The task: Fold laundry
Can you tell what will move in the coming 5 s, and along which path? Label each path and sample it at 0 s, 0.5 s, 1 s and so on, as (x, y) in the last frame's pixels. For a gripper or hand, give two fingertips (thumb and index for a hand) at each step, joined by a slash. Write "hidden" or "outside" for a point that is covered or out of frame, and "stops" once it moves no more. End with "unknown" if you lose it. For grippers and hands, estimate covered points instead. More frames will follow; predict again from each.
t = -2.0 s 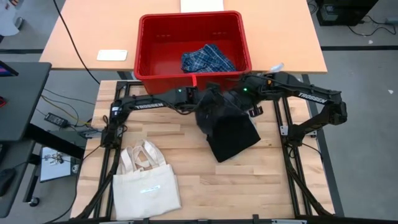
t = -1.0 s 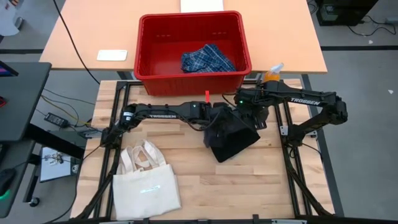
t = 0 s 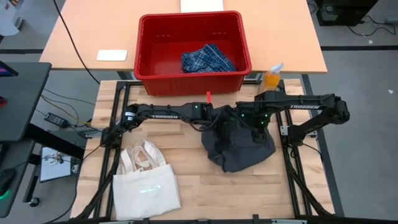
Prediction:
dark grey shorts: (238, 142) (237, 141) (236, 141) (236, 141) (235, 139) (229, 137) (225, 136) stops
hand on the left: outside outside outside outside outside outside outside outside outside (176, 211)/(167, 203) (179, 201)/(167, 193)
robot's left gripper: (230, 132)/(230, 142) (223, 130)/(224, 139) (223, 119)/(224, 126) (224, 120)/(225, 126) (221, 119)/(222, 119) (206, 119)/(206, 119) (201, 116)/(202, 119) (204, 97)/(206, 105) (192, 58)/(196, 61) (189, 52)/(191, 53) (180, 48)/(185, 48)
robot's right gripper: (256, 138)/(256, 127) (262, 132)/(263, 122) (253, 123)/(255, 114) (249, 116)/(252, 107) (248, 113)/(252, 104) (248, 112)/(252, 104) (248, 112)/(252, 104) (238, 102)/(242, 96) (219, 75)/(221, 70) (211, 48)/(215, 44) (204, 43)/(208, 39)

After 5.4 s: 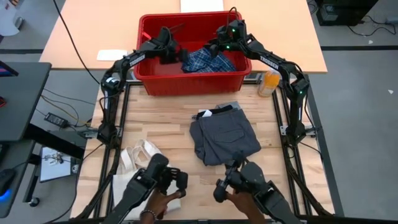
blue plaid garment: (208, 61) (208, 61) (208, 60) (202, 56) (197, 49) (195, 36) (194, 25) (195, 19) (201, 22) (218, 44) (229, 77)
hand on the left: (181, 194)/(167, 185) (188, 193)/(174, 185) (188, 185)/(178, 179) (180, 184)/(170, 178) (174, 182)/(167, 176) (172, 178)/(171, 179) (171, 178)/(175, 183) (169, 186)/(174, 190) (163, 196)/(167, 199) outside outside
hand on the right: (226, 195)/(237, 186) (226, 201)/(238, 191) (223, 208)/(234, 198) (232, 207)/(243, 197) (237, 207)/(248, 198) (241, 199)/(253, 182) (238, 188)/(250, 168) (237, 188)/(249, 173) (245, 197)/(257, 185) outside outside
robot's left gripper: (180, 62)/(188, 61) (187, 69)/(197, 66) (189, 64)/(194, 63) (193, 53)/(193, 52) (189, 39)/(189, 39) (187, 23)/(187, 23) (186, 13)/(186, 12) outside (189, 2)/(189, 2) (207, 29)/(207, 29) (219, 64)/(219, 64)
robot's right gripper: (203, 45)/(207, 42) (204, 53)/(207, 49) (199, 57)/(203, 54) (209, 51)/(212, 46) (208, 55)/(212, 49) (214, 55)/(220, 45) (212, 45)/(216, 34) (204, 19)/(211, 8) (212, 22)/(218, 13) (233, 39)/(236, 33) (248, 74)/(249, 69)

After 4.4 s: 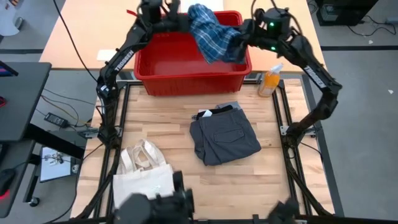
blue plaid garment: (216, 37) (227, 71) (233, 105) (224, 136) (225, 129) (231, 141) (227, 136) stops
robot's left gripper: (204, 22)/(204, 22) (217, 55)/(218, 56) (218, 95)/(219, 95) (214, 129)/(214, 130) (233, 120)/(233, 120) (233, 129)/(234, 129) (226, 113)/(227, 115) (225, 98)/(228, 106) (222, 73)/(225, 83) (224, 94)/(224, 101) (204, 117)/(205, 121)
robot's right gripper: (228, 35)/(231, 28) (246, 68)/(248, 62) (249, 100)/(248, 96) (259, 132)/(257, 128) (263, 134)/(263, 130) (279, 111)/(279, 107) (265, 114)/(266, 110) (260, 110)/(261, 106) (266, 94)/(267, 89) (260, 102)/(262, 98) (231, 113)/(233, 109)

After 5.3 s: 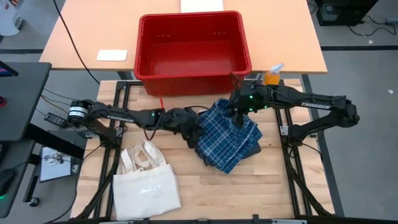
robot's left gripper: (204, 128)/(206, 133) (204, 126)/(206, 131) (203, 126)/(206, 130) (203, 122)/(206, 126) (202, 121)/(206, 125) (203, 122)/(206, 126) (203, 122)/(206, 126) (203, 121)/(206, 124) (209, 120)/(212, 123) (212, 123)/(215, 125) (215, 122)/(218, 124)
robot's right gripper: (223, 114)/(225, 108) (219, 118)/(220, 113) (241, 106)/(242, 104) (244, 114)/(245, 113) (242, 123)/(244, 117) (236, 119)/(237, 116) (251, 128)/(253, 124) (246, 122)/(248, 119) (247, 134)/(247, 130) (249, 129)/(250, 125) (245, 125)/(246, 119)

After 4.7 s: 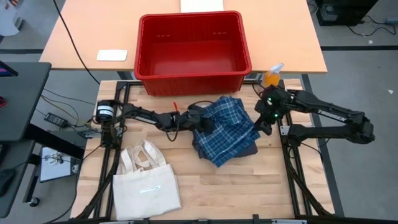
dark grey shorts: (224, 134) (224, 135) (224, 135) (223, 135) (223, 135) (225, 133) (225, 134) (225, 134) (231, 134) (235, 134) (235, 134)
blue plaid garment: (226, 130) (227, 132) (226, 132) (226, 132) (226, 132) (230, 130) (229, 131) (229, 131) (235, 131) (239, 131) (239, 131)
robot's left gripper: (211, 119)/(215, 121) (215, 122)/(218, 125) (214, 120)/(217, 122) (214, 120)/(217, 122) (215, 123)/(218, 125) (214, 123)/(218, 125) (214, 123)/(217, 126) (217, 126)/(219, 130) (212, 125)/(215, 127) (212, 126)/(215, 128) (215, 125)/(218, 129)
robot's right gripper: (252, 131)/(253, 127) (243, 130)/(244, 123) (249, 138)/(250, 129) (257, 148)/(259, 140) (243, 126)/(246, 116) (242, 112)/(250, 102) (249, 100)/(260, 91) (240, 125)/(243, 116) (239, 132)/(247, 125) (243, 125)/(250, 118) (243, 115)/(250, 106)

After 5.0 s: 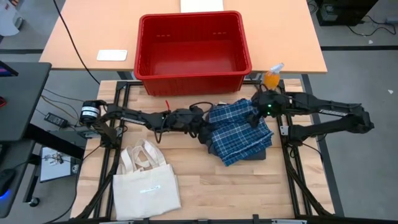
robot's left gripper: (215, 125)/(218, 129) (211, 150)/(214, 152) (209, 143)/(216, 143) (218, 140)/(224, 139) (224, 132)/(228, 132) (219, 135)/(224, 134) (218, 136)/(223, 136) (222, 128)/(223, 128) (232, 123)/(232, 123) (232, 134)/(232, 134) (220, 149)/(225, 151)
robot's right gripper: (243, 115)/(250, 106) (237, 129)/(246, 121) (233, 129)/(242, 123) (232, 130)/(242, 124) (230, 132)/(240, 126) (230, 131)/(239, 126) (240, 139)/(247, 131) (236, 152)/(239, 138) (235, 152)/(239, 137) (248, 147)/(256, 135) (245, 154)/(252, 142)

